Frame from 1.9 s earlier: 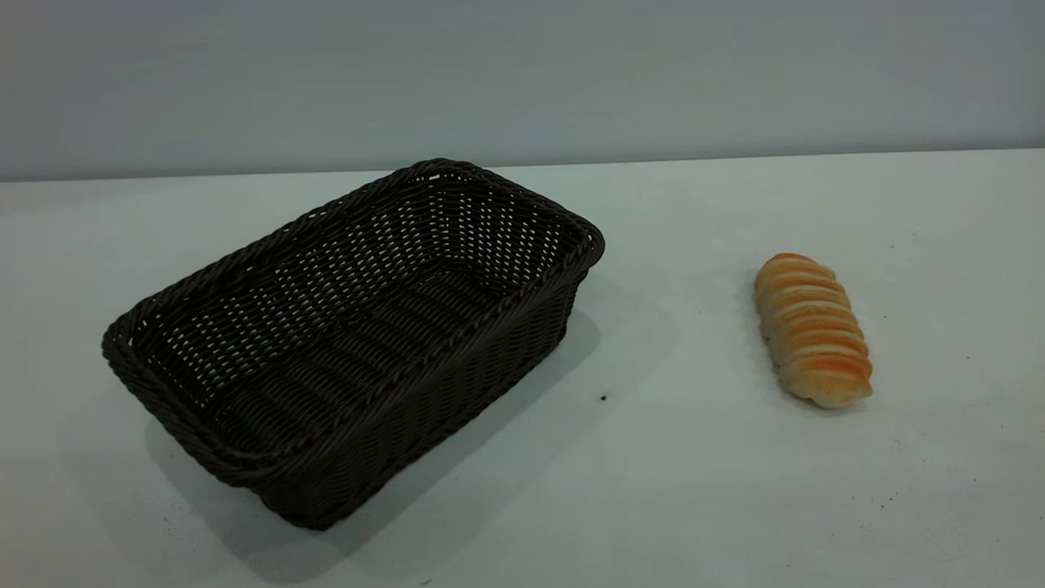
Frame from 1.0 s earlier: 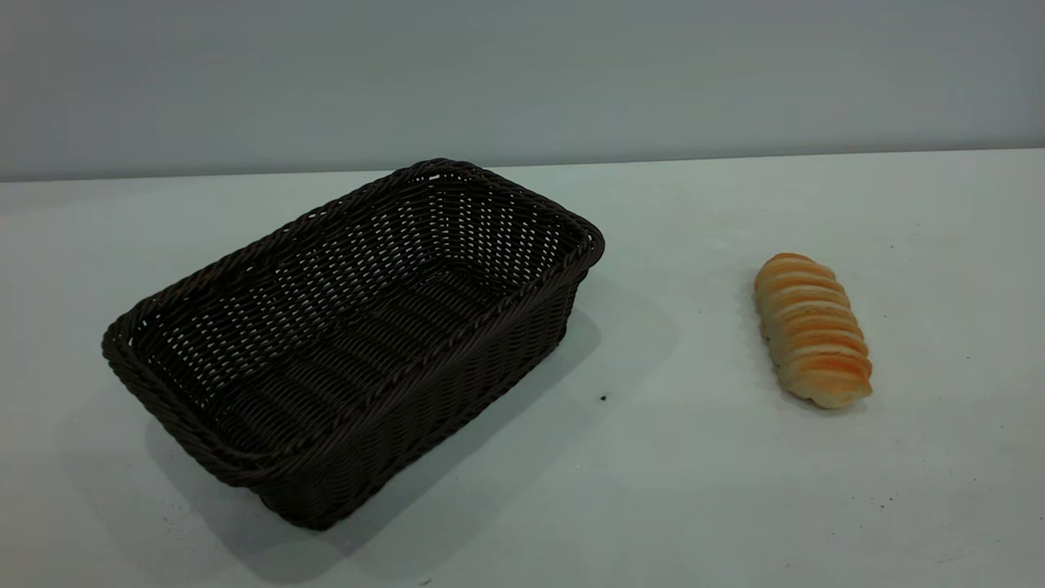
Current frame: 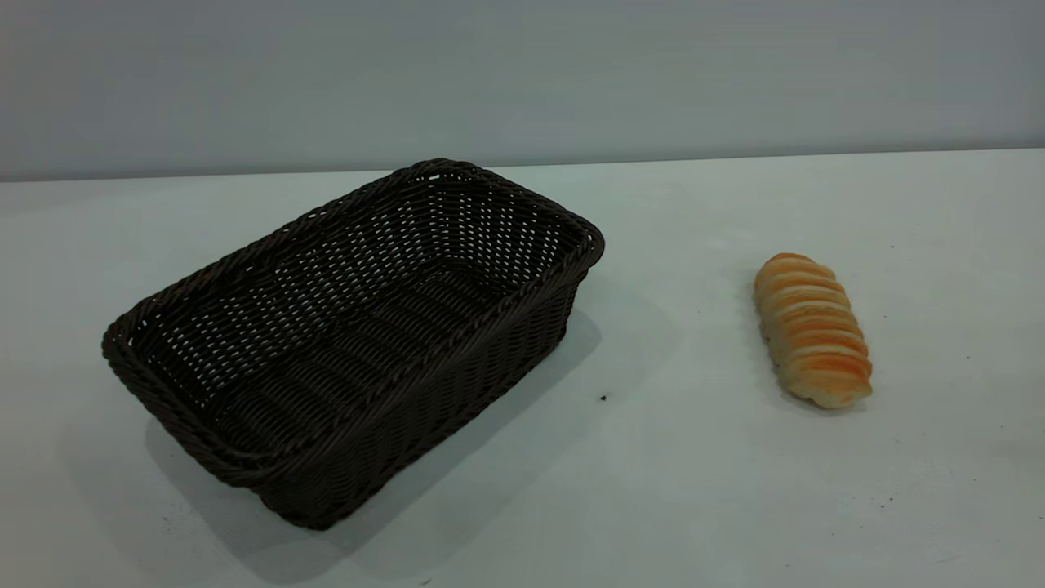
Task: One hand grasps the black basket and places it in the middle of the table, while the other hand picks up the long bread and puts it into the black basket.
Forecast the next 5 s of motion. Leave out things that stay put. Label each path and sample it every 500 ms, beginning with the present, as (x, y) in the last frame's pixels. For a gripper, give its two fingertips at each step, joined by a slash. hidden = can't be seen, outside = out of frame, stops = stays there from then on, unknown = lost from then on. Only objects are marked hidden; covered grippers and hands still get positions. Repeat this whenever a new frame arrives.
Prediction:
black wicker basket: (354, 340) (354, 340) (354, 340) (354, 340) (354, 340) (367, 339) (394, 338) (418, 345) (428, 354) stops
robot's left gripper: outside outside (9, 266)/(100, 236) (85, 378)/(163, 340) (137, 414)/(204, 374) (179, 429)/(202, 414) (197, 366)/(217, 357) (251, 328)/(268, 324) (244, 329)/(286, 322) (183, 211)/(253, 211) (108, 42)/(185, 45)

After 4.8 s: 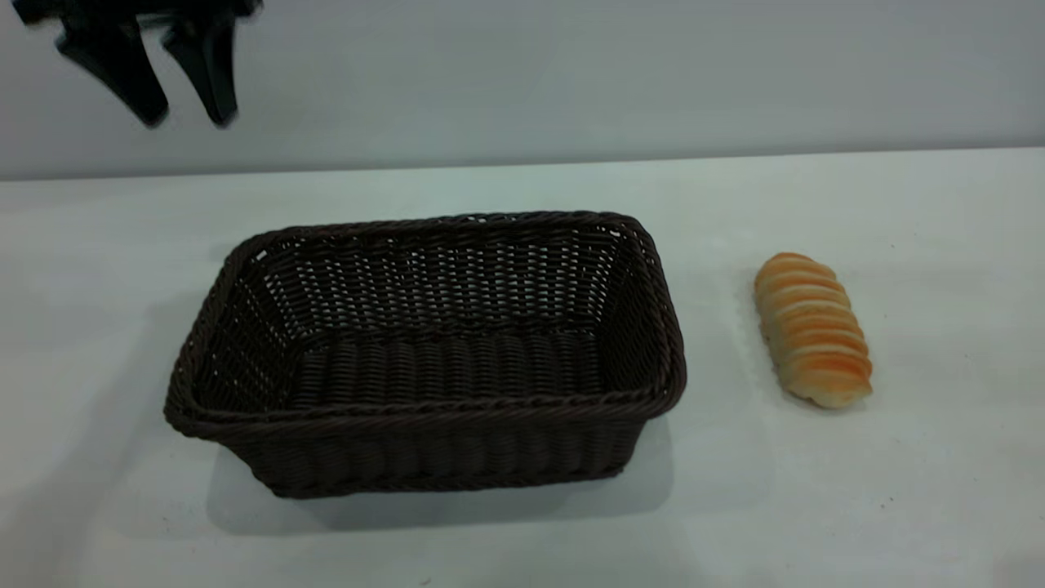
long ridged bread: (813, 330) (813, 330) (813, 330) (811, 333) (721, 299) (562, 235) (515, 317) (506, 374) stops
robot's left gripper: (163, 122)/(233, 123) outside outside outside outside outside outside outside outside outside outside
robot's right gripper: outside (1036, 120)/outside (863, 208)/(918, 206) (783, 322)/(831, 322) (784, 260)/(788, 260) (599, 183)/(602, 183) (541, 200)/(589, 193) (937, 134)/(1001, 125) outside outside outside

